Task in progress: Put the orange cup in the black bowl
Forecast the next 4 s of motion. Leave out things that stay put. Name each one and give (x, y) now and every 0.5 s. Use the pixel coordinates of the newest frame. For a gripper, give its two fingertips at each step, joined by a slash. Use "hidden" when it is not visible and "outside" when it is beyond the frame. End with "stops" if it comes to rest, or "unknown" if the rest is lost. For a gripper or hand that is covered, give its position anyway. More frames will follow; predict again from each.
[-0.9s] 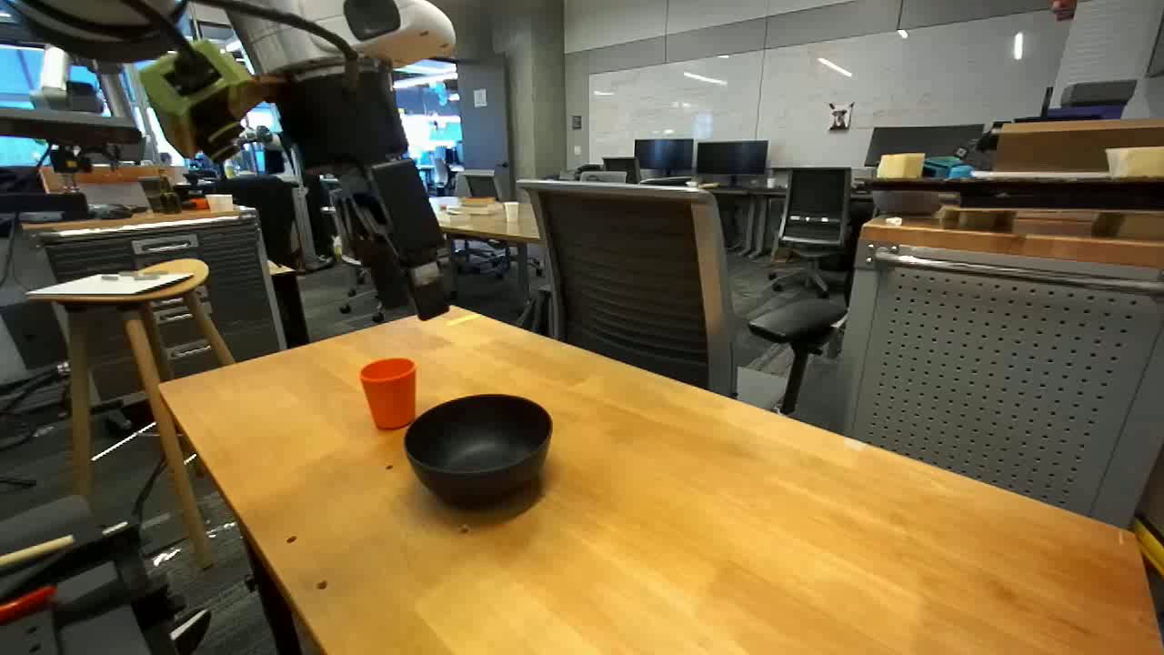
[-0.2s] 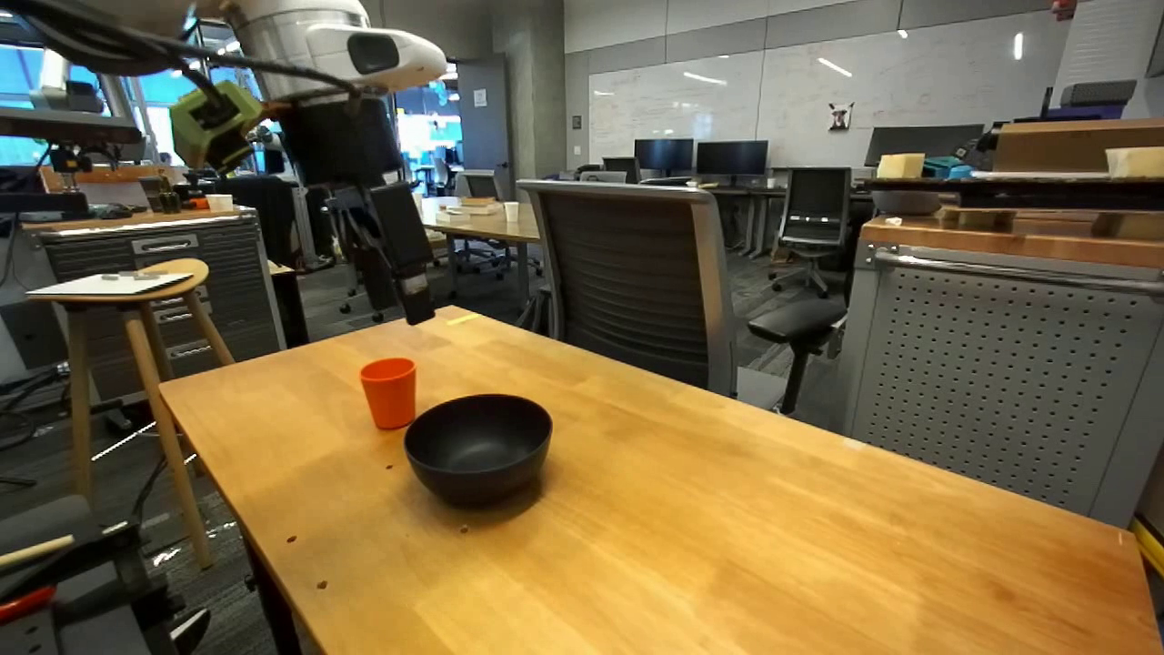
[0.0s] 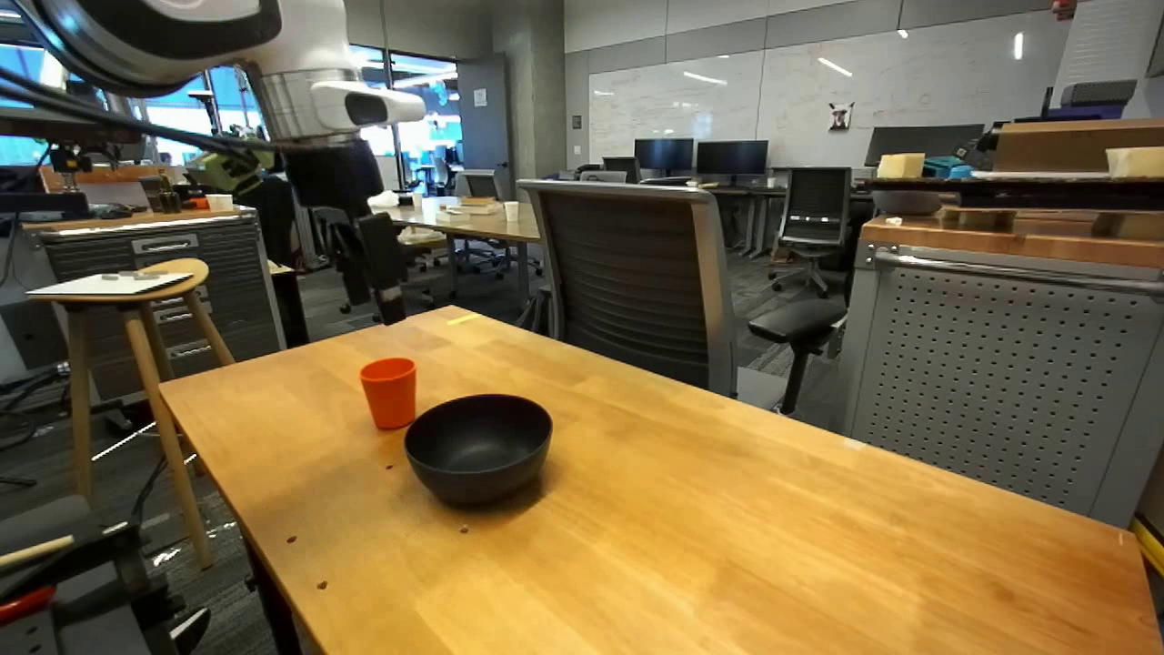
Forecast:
orange cup: (389, 393) (389, 393) (389, 393) (391, 391) (428, 361) (492, 368) (475, 394) (458, 421) (446, 440)
gripper: (398, 321)/(366, 306) (391, 339)/(357, 322) (413, 399)/(386, 384) (416, 392)/(409, 388) (444, 356)/(442, 355) (506, 361)/(505, 360) (452, 448)/(452, 445) (473, 437)/(464, 417) (457, 324)/(428, 305)

